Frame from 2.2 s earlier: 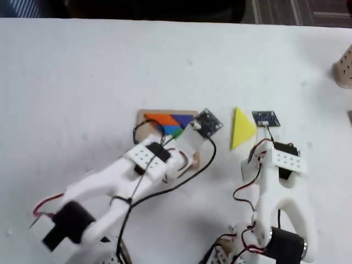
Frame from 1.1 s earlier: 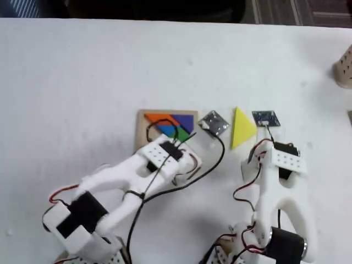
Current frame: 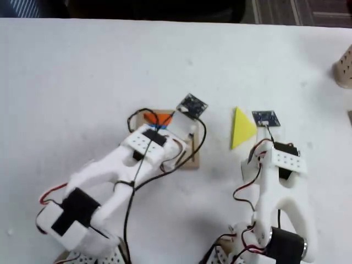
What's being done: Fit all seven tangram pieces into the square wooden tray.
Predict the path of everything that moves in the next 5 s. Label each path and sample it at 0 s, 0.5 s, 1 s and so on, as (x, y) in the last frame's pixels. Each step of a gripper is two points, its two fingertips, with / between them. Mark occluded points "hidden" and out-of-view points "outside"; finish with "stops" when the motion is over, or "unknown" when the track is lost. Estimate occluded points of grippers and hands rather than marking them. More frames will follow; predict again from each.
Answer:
square wooden tray: (167, 139) (167, 139) (167, 139) (167, 139) (167, 139) (167, 139) (167, 139) (167, 139) (176, 137) (179, 136) (180, 135)
purple triangle: (186, 121) (186, 121) (186, 121) (186, 121) (186, 121) (186, 121) (186, 121) (186, 121) (187, 117) (189, 115) (190, 115)
green square: (180, 135) (177, 134) (177, 134) (177, 134) (177, 134) (177, 134) (177, 134) (177, 134) (183, 132) (187, 130) (188, 130)
small blue triangle: (159, 129) (156, 129) (156, 129) (156, 129) (156, 129) (156, 129) (156, 129) (156, 129) (162, 132) (166, 132) (167, 133)
small tan triangle: (188, 150) (188, 150) (188, 150) (188, 150) (188, 150) (188, 150) (188, 150) (188, 150) (197, 146) (201, 144) (202, 144)
left gripper: (164, 135)/(170, 140) (171, 142)/(177, 148) (173, 142)/(180, 147) (176, 141)/(183, 146) (171, 141)/(178, 146) (161, 142)/(167, 147) (150, 140)/(157, 145) (155, 136)/(161, 141) (172, 137)/(178, 143) (181, 135)/(188, 141) (185, 137)/(191, 143)

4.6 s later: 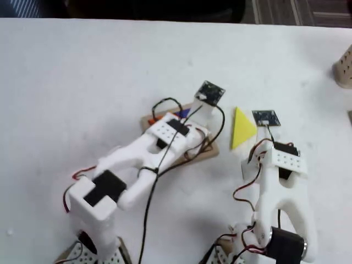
left gripper: (183, 135)/(190, 140) (185, 137)/(191, 143) (185, 137)/(191, 143) (183, 135)/(189, 141) (179, 134)/(186, 139) (171, 131)/(178, 136) (161, 129)/(168, 133) (157, 130)/(164, 135) (161, 132)/(168, 137) (166, 135)/(172, 139) (170, 136)/(176, 140)

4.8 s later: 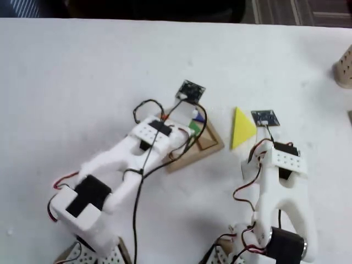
green square: (190, 130) (190, 130) (190, 130) (190, 130) (190, 130) (190, 130) (186, 135) (185, 138) (183, 140) stops
small blue triangle: (169, 133) (170, 135) (170, 137) (171, 139) (171, 144) (171, 146) (172, 157) stops
left gripper: (168, 136)/(175, 140) (171, 136)/(178, 140) (175, 136)/(181, 141) (178, 136)/(184, 141) (179, 140)/(186, 145) (179, 141)/(186, 146) (174, 145)/(181, 150) (177, 141)/(183, 146) (179, 138)/(186, 143) (176, 144)/(182, 149) (187, 147)/(193, 153)

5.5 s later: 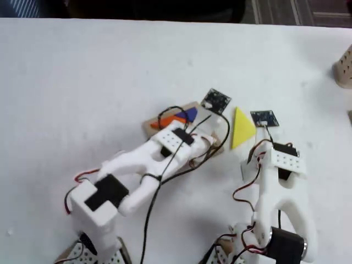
green square: (184, 142) (186, 145) (186, 145) (186, 145) (195, 148) (198, 149) (198, 149) (197, 148) (193, 144) (191, 142) (195, 141)
left gripper: (191, 140)/(197, 146) (198, 136)/(204, 142) (172, 140)/(178, 145) (164, 139)/(171, 143) (172, 143)/(185, 147) (174, 145)/(189, 150) (178, 148)/(191, 155) (191, 149)/(201, 158) (183, 146)/(195, 154) (171, 138)/(184, 146) (172, 135)/(185, 142)

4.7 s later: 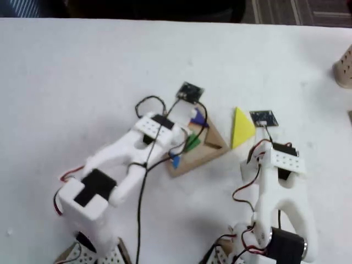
green square: (191, 142) (198, 141) (200, 138) (203, 135) (203, 135) stops
small blue triangle: (175, 161) (175, 162) (178, 161) (180, 161) (182, 161) (183, 161) (183, 158) (181, 155) (182, 153) (185, 153) (185, 153)
left gripper: (165, 134)/(178, 141) (177, 135)/(189, 143) (180, 135)/(191, 143) (185, 135)/(194, 142) (186, 139)/(195, 147) (188, 145)/(196, 151) (190, 142)/(197, 149) (181, 145)/(188, 151) (172, 148)/(179, 154) stops

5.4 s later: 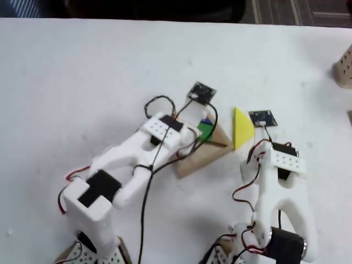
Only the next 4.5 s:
small blue triangle: (188, 141) (188, 141) (188, 141) (189, 139) (189, 134) (190, 132) (190, 131) stops
left gripper: (179, 139)/(185, 144) (178, 147)/(185, 152) (183, 153)/(189, 159) (177, 147)/(183, 153) (175, 143)/(181, 148) (177, 141)/(184, 146) (178, 143)/(184, 148) (179, 141)/(186, 146) (174, 138)/(181, 142) (163, 138)/(169, 142)

